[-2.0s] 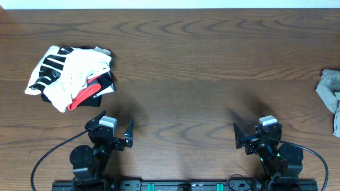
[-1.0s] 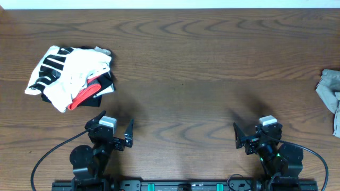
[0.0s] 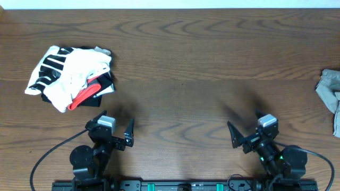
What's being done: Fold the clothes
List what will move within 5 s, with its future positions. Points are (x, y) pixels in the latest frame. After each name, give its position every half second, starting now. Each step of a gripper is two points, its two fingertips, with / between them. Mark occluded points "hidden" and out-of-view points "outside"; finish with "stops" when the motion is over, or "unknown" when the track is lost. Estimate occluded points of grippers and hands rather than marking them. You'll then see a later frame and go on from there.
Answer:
khaki shorts: (333, 98) (333, 98) (333, 98) (333, 98) (333, 98) (333, 98) (333, 98) (333, 98) (332, 97) (327, 93) (300, 91)
robot's left gripper: (108, 112)/(134, 120) (101, 106)/(127, 110) (96, 89)/(122, 86) stops
robot's right gripper: (229, 121)/(254, 110) (238, 94)/(264, 90) (251, 75)/(277, 81) (326, 94)/outside outside outside outside (335, 66)/outside (336, 90)/outside (326, 75)/(326, 75) (249, 48)/(249, 48)

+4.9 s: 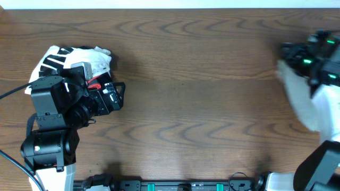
khaki shorts: (311, 91) (253, 88) (247, 88) (247, 88) (247, 88) (244, 84) (283, 90) (300, 88) (308, 83) (316, 78) (257, 76)
robot's right gripper: (271, 46)/(271, 46) (181, 80)/(182, 79) (230, 65)/(245, 69) (292, 105)/(303, 121) (302, 119)/(310, 134) (297, 114)/(297, 114) outside outside outside outside (210, 25)/(214, 25)

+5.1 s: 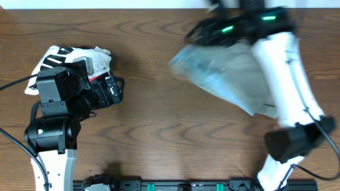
khaki shorts: (241, 73) (236, 71) (230, 70) (230, 69) (230, 68) (230, 68) (230, 68) (230, 70) (243, 99) (250, 104) (251, 89)
robot's right gripper: (184, 41)/(194, 41) (222, 46)/(241, 46) (242, 83)/(256, 88) (240, 99)/(249, 103) (243, 91)/(243, 91) (241, 102)/(254, 107) (237, 103)/(249, 110) (241, 110)/(241, 110) (260, 97)/(260, 97) (260, 74)/(260, 74) (240, 18)/(248, 21)

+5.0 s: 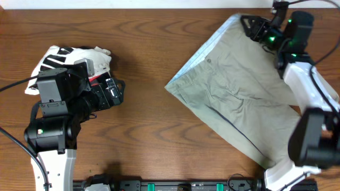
khaki shorts: (251, 89) (248, 93) (246, 96) (245, 97) (235, 97) (214, 99) (209, 100) (210, 100) (211, 98) stops
robot's left gripper: (99, 88)/(123, 84) (104, 91)/(129, 89) (146, 86)/(166, 95) (156, 88)/(174, 94) (173, 88)/(174, 88) (136, 90)/(136, 90) (133, 92)/(135, 91) (132, 92)/(135, 91) (132, 90)/(137, 90) stops
robot's right gripper: (240, 18)/(248, 21) (246, 40)/(253, 51) (263, 70)/(279, 80) (264, 91)/(281, 100) (265, 91)/(282, 101) (268, 93)/(285, 102) (273, 87)/(287, 96) (276, 88)/(281, 92) (290, 72)/(290, 72) (287, 74)/(287, 74) (299, 70)/(310, 79)

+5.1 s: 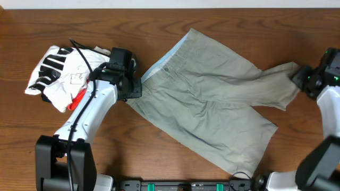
robot's right gripper: (295, 77)/(306, 87) (290, 88)/(302, 99) (279, 102)/(289, 112) (276, 103)/(283, 112) (277, 105)/(282, 112) (276, 109)/(276, 109) (281, 114)/(281, 114) (288, 94)/(297, 104) (286, 100)/(295, 113) (295, 101)/(300, 109) (299, 103)/(301, 106)

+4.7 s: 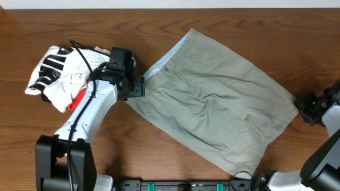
khaki shorts: (213, 101) (213, 101) (213, 101) (213, 101) (213, 101) (225, 97) (232, 95) (233, 95) (231, 96) (225, 98) (217, 101)
robot's left gripper: (126, 89)/(143, 88) (126, 89)/(143, 88) (126, 89)/(143, 88) (126, 89)/(143, 88) (126, 89)/(143, 88) (126, 89)/(143, 88) (126, 88)/(143, 87) (125, 93)/(145, 93) (143, 100)/(159, 104) (138, 120)/(139, 120) (123, 131)/(132, 130)
robot's right gripper: (297, 101)/(302, 109) (300, 104)/(300, 104) (310, 82)/(310, 82) (302, 101)/(306, 109) (299, 104)/(299, 105) (319, 78)/(319, 78) (333, 61)/(336, 66) (304, 75)/(306, 87) (297, 73)/(300, 83) (292, 62)/(298, 68) (260, 87)/(271, 95)

